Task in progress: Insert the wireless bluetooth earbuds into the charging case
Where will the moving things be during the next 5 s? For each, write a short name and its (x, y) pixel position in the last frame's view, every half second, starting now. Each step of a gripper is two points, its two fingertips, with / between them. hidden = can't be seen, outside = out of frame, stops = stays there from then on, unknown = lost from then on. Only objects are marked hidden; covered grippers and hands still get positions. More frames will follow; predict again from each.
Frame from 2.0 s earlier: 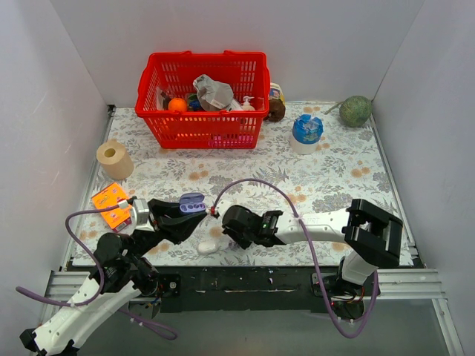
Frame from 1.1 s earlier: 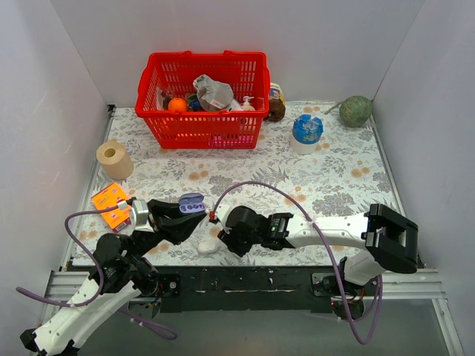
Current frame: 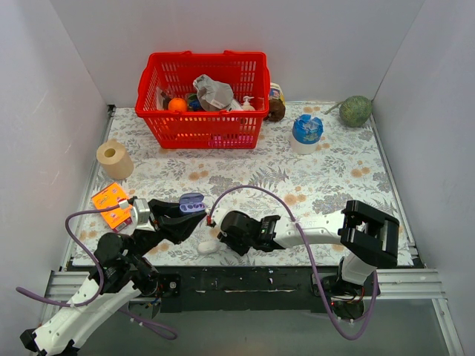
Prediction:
purple charging case: (192, 203) (192, 203) (189, 202) (175, 198) (173, 197) stops
robot's left gripper: (201, 203)/(205, 211) (200, 203)/(205, 211) (199, 202)/(203, 209) (184, 197)/(190, 204) (181, 195)/(188, 202) stops
robot's right gripper: (232, 247)/(235, 243) (232, 245)/(234, 241) (218, 223)/(223, 217) (199, 203)/(204, 198) (205, 209)/(214, 205) (198, 204)/(209, 203) (201, 213)/(213, 214) (206, 213)/(213, 213) (205, 213)/(213, 213) (210, 214)/(218, 214) (211, 212)/(220, 213)

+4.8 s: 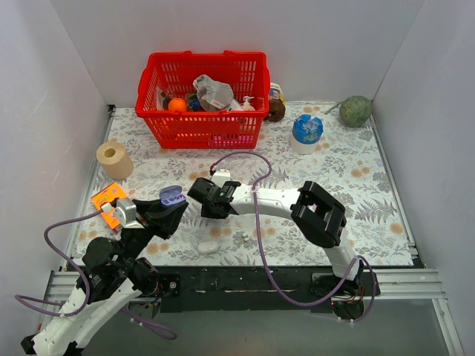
robot's right gripper: (208, 212)/(216, 213) (216, 211)/(225, 212) (214, 209)/(223, 209) (213, 213)/(221, 214) (212, 215)/(219, 216) (214, 215)/(219, 215) (214, 215)/(220, 215) (214, 214)/(222, 214) (216, 213)/(225, 213) (218, 213)/(228, 213) (225, 214)/(232, 214)

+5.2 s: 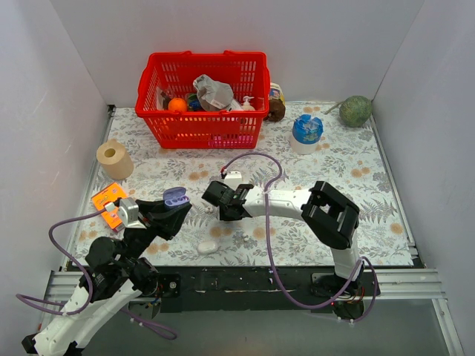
purple charging case: (176, 197) (178, 196) (181, 195) (215, 201) (236, 209) (231, 203) (226, 176) (231, 168) (237, 166) stops
purple earbud: hidden hidden hidden (245, 219) (245, 225) (241, 209) (239, 181) (236, 170) hidden hidden hidden
robot's left gripper: (184, 197)/(190, 202) (183, 196)/(190, 202) (185, 195)/(191, 201) (224, 203)/(227, 211) (243, 215)/(243, 224) (239, 206)/(240, 216) (230, 173)/(236, 180) (237, 166)/(244, 172) (244, 166)/(250, 172) stops
robot's right gripper: (227, 214)/(233, 214) (229, 214)/(234, 214) (228, 211)/(233, 209) (245, 222)/(246, 218) (246, 231)/(246, 226) (240, 211)/(242, 207) (239, 173)/(242, 173) (238, 166)/(242, 168) (237, 171)/(242, 174) stops

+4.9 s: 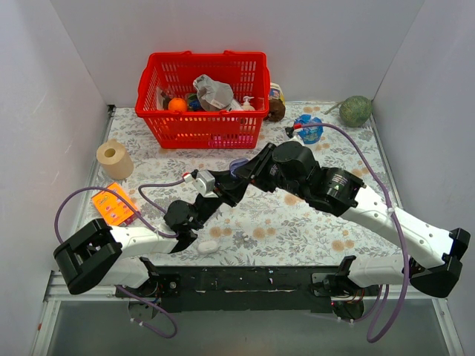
purple charging case: (239, 168) (237, 169) (237, 171) (237, 172) (237, 172) (237, 170) (228, 179) (224, 201) (237, 209) (237, 211) (251, 183)
purple earbud: hidden hidden hidden (238, 176) (238, 176) (238, 175) (232, 184) (229, 206) (241, 215) hidden hidden
robot's left gripper: (246, 168)/(253, 174) (244, 169)/(251, 175) (244, 170)/(251, 176) (245, 171)/(252, 176) (246, 171)/(252, 177) (245, 170)/(252, 176) (229, 172)/(234, 179) (238, 210)/(239, 220) (245, 212)/(246, 221) (246, 211)/(247, 219) (255, 187)/(260, 188)
robot's right gripper: (237, 170)/(242, 173) (238, 168)/(242, 171) (235, 165)/(240, 169) (232, 165)/(241, 171) (232, 164)/(243, 171) (240, 169)/(251, 176) (250, 165)/(260, 166) (244, 181)/(250, 178) (237, 193)/(242, 189) (236, 197)/(241, 193) (279, 206)/(288, 204)

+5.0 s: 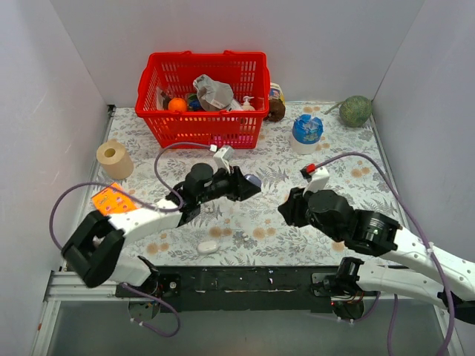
purple charging case: (252, 181) (244, 183) (235, 185) (229, 186) stops
white charging case: (208, 247) (208, 247) (208, 247) (208, 247) (208, 247) (208, 247) hidden hidden hidden hidden (240, 215)
robot's left gripper: (254, 187)/(259, 188) (243, 182)/(249, 180) (235, 187)/(245, 182) (200, 183)/(221, 174) (188, 219)/(204, 204) (188, 248)/(212, 233) (188, 255)/(216, 247) (193, 253)/(221, 246) (205, 252)/(225, 247) (213, 254)/(225, 252) (238, 210)/(245, 207)
robot's right gripper: (279, 207)/(288, 204) (283, 212)/(293, 210) (283, 213)/(293, 210) (286, 213)/(297, 211) (280, 218)/(290, 216) (273, 221)/(283, 218) (276, 223)/(286, 219) (279, 223)/(289, 220) (280, 224)/(290, 221) stops

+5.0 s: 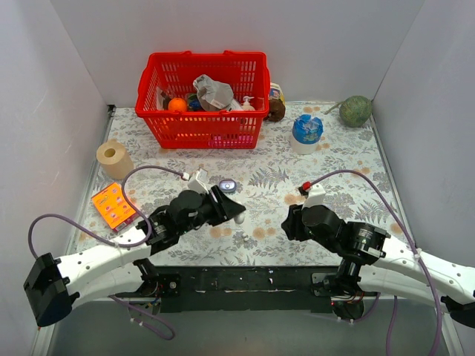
white charging case: (239, 215) (257, 208) (266, 195) (265, 192) (261, 193) (261, 193) (261, 193) (262, 192) (261, 194) hidden hidden
robot's left gripper: (236, 211)/(244, 208) (262, 206)/(262, 205) (271, 192)/(269, 193) (271, 190)/(269, 191) (266, 190)/(263, 193) (267, 188)/(263, 192) (268, 189)/(264, 192) (268, 188)/(265, 191) (270, 186)/(261, 192) (220, 165)/(222, 156) (192, 174)/(208, 165)
robot's right gripper: (282, 224)/(293, 221) (279, 216)/(297, 209) (268, 218)/(285, 195) (272, 211)/(288, 182) (265, 213)/(278, 184) (256, 211)/(267, 181) (253, 205)/(265, 175) (254, 202)/(263, 178) (253, 203)/(263, 180) (253, 180)/(272, 166) (262, 201)/(278, 208)

